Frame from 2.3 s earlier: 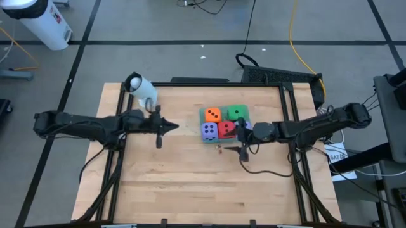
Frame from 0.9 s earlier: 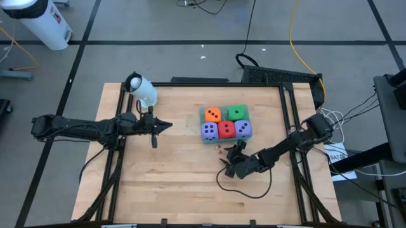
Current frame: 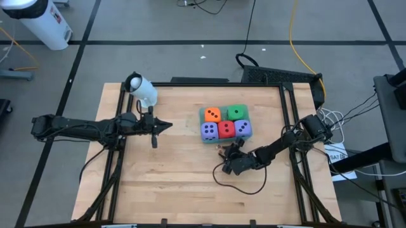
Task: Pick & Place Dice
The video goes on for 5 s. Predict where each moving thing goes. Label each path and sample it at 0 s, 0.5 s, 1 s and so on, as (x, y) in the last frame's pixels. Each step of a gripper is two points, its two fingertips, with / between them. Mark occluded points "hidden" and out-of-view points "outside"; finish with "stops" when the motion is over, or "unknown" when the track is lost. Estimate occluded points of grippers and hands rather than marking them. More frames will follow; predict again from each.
small red die: (220, 152) (218, 157) (223, 145) (230, 126) hidden hidden hidden hidden hidden hidden hidden
robot's left gripper: (172, 124)/(173, 125) (173, 124)/(173, 125) (173, 125)/(173, 126) (173, 125)/(173, 126) (173, 124)/(173, 125) (173, 124)/(173, 125) (173, 125)/(173, 125) (173, 125)/(173, 126) (176, 128)/(176, 128) (198, 127)/(198, 127) (215, 126)/(215, 126)
robot's right gripper: (219, 153)/(222, 147) (217, 158)/(218, 157) (219, 153)/(220, 151) (232, 121)/(233, 119) (231, 117)/(232, 115) (225, 114)/(225, 111) (223, 116)/(225, 106) (221, 115)/(219, 108) (218, 119)/(218, 111) stops

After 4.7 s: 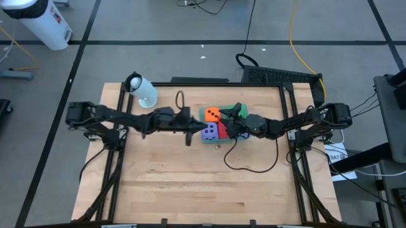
robot's left gripper: (207, 126)/(207, 126) (218, 128)/(218, 128) (218, 125)/(218, 125) (217, 126)/(217, 126) (218, 123)/(218, 123) (223, 121)/(223, 121) (221, 119)/(221, 119) (199, 121)/(199, 121) (174, 135)/(174, 135) stops
robot's right gripper: (218, 118)/(219, 111) (218, 119)/(219, 112) (218, 119)/(219, 112) (218, 118)/(219, 110) (217, 118)/(219, 110) (219, 118)/(220, 111) (220, 119)/(221, 112) (224, 117)/(228, 108) (231, 126)/(234, 118) (231, 124)/(231, 124) (228, 135)/(228, 135)

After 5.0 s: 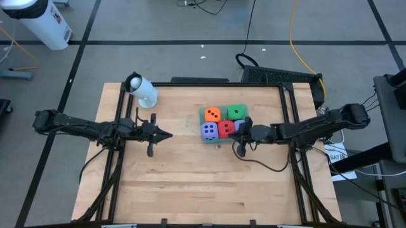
robot's right gripper: (228, 135)/(228, 135) (228, 131)/(228, 131) (227, 120)/(227, 120) (223, 126)/(223, 126) (223, 148)/(223, 148) (218, 153)/(218, 153) (218, 156)/(220, 151) (218, 153)/(221, 148) (218, 147)/(221, 142) (218, 150)/(220, 145) (218, 154)/(219, 153)

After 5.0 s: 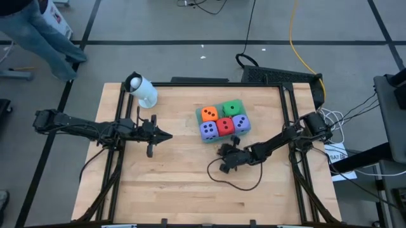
small maroon die: (218, 151) (216, 156) (217, 140) (218, 125) (218, 110) (218, 110) (218, 110) (218, 110) hidden hidden hidden
robot's left gripper: (173, 136)/(172, 137) (173, 136)/(172, 137) (172, 133)/(172, 134) (172, 122)/(172, 122) (181, 122)/(181, 122) (199, 114)/(199, 114) (212, 113)/(212, 114) (215, 112)/(215, 112) (215, 111)/(215, 111) (214, 112)/(214, 112) (196, 116)/(196, 116)
robot's right gripper: (218, 154)/(219, 153) (216, 157)/(216, 155) (224, 112)/(224, 110) (220, 112)/(220, 110) (218, 109)/(218, 107) (216, 111)/(216, 110) (217, 110)/(217, 108) (217, 111)/(218, 108) (218, 114)/(218, 107) (217, 113)/(219, 105) (228, 118)/(228, 115)

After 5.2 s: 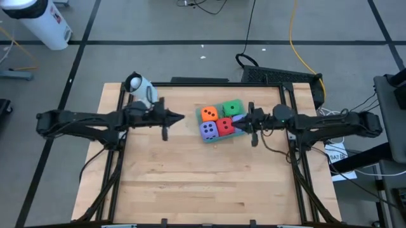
small grey die: (215, 147) (215, 147) (215, 147) (215, 147) (215, 147) (215, 147) (215, 147) (214, 150) (217, 146) (220, 129) (222, 106)
robot's left gripper: (186, 116)/(186, 116) (171, 117)/(171, 117) (170, 118)/(170, 119) stops
robot's right gripper: (231, 123)/(231, 123) (227, 140)/(227, 140) (227, 149)/(227, 149) (226, 152)/(226, 152) (213, 153)/(218, 148) (213, 150)/(218, 145) (215, 147)/(219, 144) (216, 149)/(217, 148) (211, 164)/(211, 162) (222, 126)/(222, 123) (222, 106)/(222, 104)

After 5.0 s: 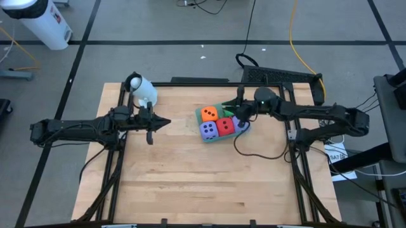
robot's left gripper: (171, 121)/(171, 121) (178, 118)/(178, 118) (204, 115)/(204, 115) (217, 115)/(217, 115) (217, 117)/(217, 117) (189, 106)/(189, 106) (172, 106)/(172, 106) (165, 111)/(165, 111) (162, 124)/(162, 124) (159, 123)/(159, 123) (158, 119)/(158, 120)
robot's right gripper: (222, 106)/(222, 104) (220, 112)/(220, 110) (218, 108)/(218, 105) (218, 111)/(218, 105) (217, 111)/(218, 103) (232, 108)/(231, 106) (247, 110)/(247, 110) (251, 114)/(251, 114) (251, 119)/(251, 119) stops

